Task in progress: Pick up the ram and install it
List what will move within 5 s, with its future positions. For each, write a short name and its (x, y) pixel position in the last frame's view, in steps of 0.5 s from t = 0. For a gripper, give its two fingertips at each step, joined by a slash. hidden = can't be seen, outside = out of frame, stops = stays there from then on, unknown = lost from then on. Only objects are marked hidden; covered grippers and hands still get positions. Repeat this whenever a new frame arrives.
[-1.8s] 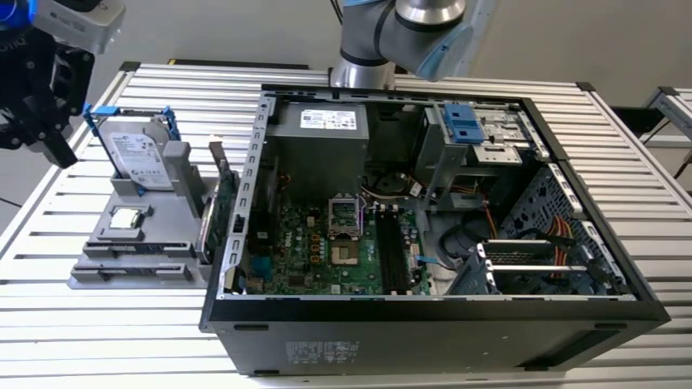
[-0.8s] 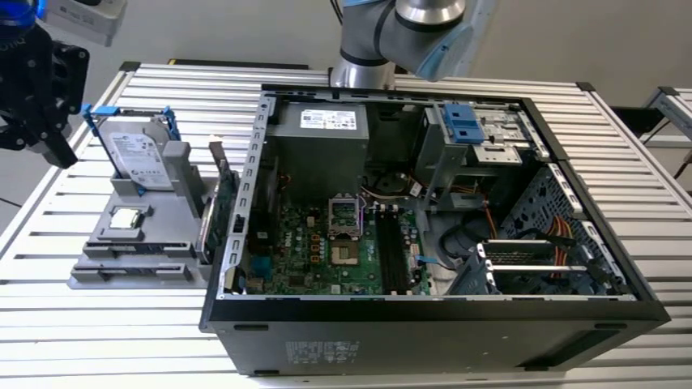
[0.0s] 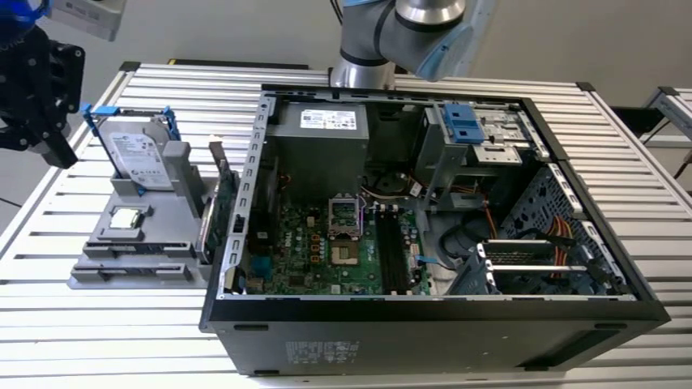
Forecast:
gripper: (66, 162)/(66, 162) (65, 162)/(65, 162) (65, 163)/(65, 163) (65, 163)/(65, 163) (65, 163)/(65, 163) (66, 163)/(66, 163) (66, 163)/(66, 163) (66, 163)/(66, 163) (76, 124)/(38, 187) stops

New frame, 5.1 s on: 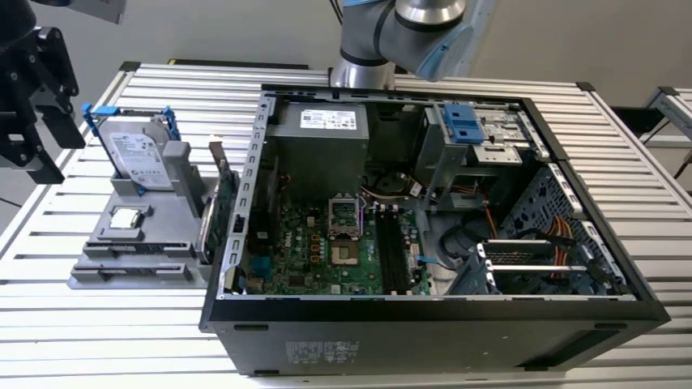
gripper: (77, 124)/(38, 188) (78, 126)/(37, 189) (79, 127)/(39, 190) (79, 128)/(40, 192) (80, 129)/(41, 193) (81, 130)/(41, 194) (81, 132)/(42, 195) (82, 135)/(44, 198) (83, 138)/(45, 201) (85, 141)/(47, 204) (86, 143)/(49, 206)

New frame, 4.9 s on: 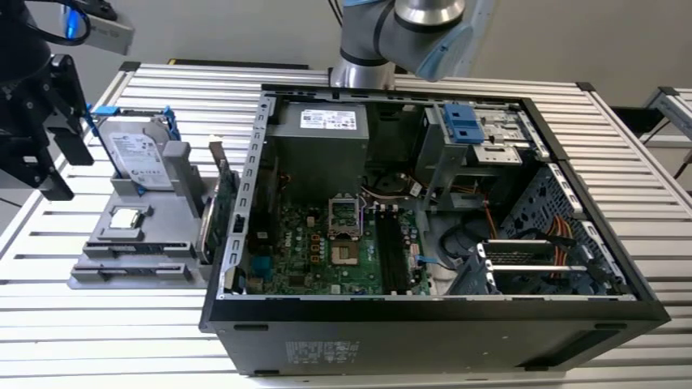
gripper: (86, 143)/(49, 206) (87, 145)/(51, 208) (89, 148)/(53, 210) (90, 150)/(55, 213) (92, 153)/(58, 216) (94, 156)/(60, 219) (95, 159)/(62, 221) (97, 162)/(64, 224) (99, 164)/(66, 227) (101, 167)/(69, 229) (102, 170)/(71, 232)

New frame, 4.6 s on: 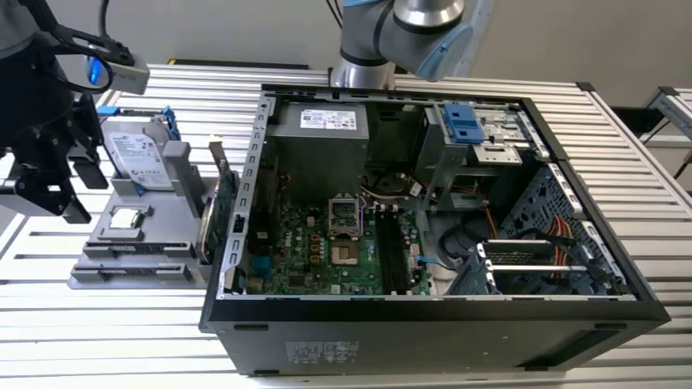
gripper: (101, 168)/(69, 230) (103, 170)/(71, 232) (104, 173)/(74, 235) (106, 176)/(76, 237) (108, 179)/(78, 240) (109, 181)/(80, 242) (110, 183)/(81, 244) (112, 186)/(83, 247) (113, 188)/(85, 249) (115, 191)/(87, 252) (116, 194)/(89, 254)

